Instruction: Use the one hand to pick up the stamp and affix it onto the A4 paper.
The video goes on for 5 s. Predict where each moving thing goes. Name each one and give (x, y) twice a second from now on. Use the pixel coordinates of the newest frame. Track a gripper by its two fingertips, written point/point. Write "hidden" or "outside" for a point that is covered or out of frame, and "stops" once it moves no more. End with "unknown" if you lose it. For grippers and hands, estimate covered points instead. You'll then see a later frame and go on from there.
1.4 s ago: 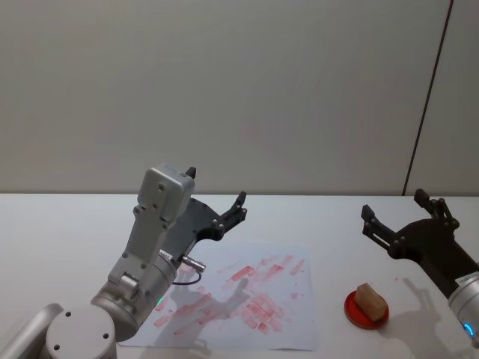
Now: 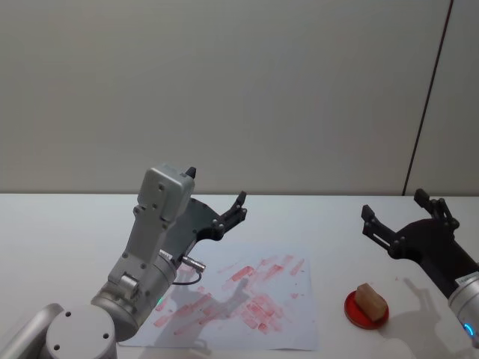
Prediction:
wooden block stamp: (370, 302) (370, 302) (370, 302) (370, 302) (370, 302) (370, 302) (370, 302) (370, 303) (369, 303) (344, 293) (314, 281)
robot's right gripper: (368, 211)/(417, 195) (377, 250)/(426, 229) (380, 296)/(426, 272) (360, 312)/(404, 288) (350, 315)/(391, 291) (346, 316)/(388, 291) (346, 314)/(387, 290) (349, 310)/(383, 290) (359, 304)/(374, 296) (359, 298)/(369, 292) (323, 265)/(333, 259)

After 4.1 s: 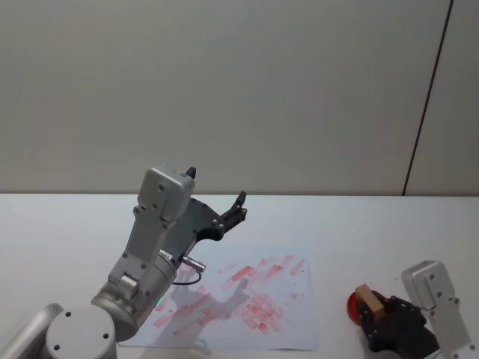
wooden block stamp: (369, 303) (338, 291) (307, 279) (280, 276) (267, 303) (264, 306) (272, 292) (310, 257) (350, 260) (360, 276) (370, 292)
robot's right gripper: (361, 303)/(372, 297) (356, 292)/(366, 287) (311, 263)/(321, 256) (272, 277)/(281, 270) (262, 306)/(270, 299) (259, 315)/(267, 308) (263, 299)/(272, 292) (303, 255)/(313, 250) (349, 265)/(359, 260) (366, 284)/(375, 279) (368, 298)/(378, 292)

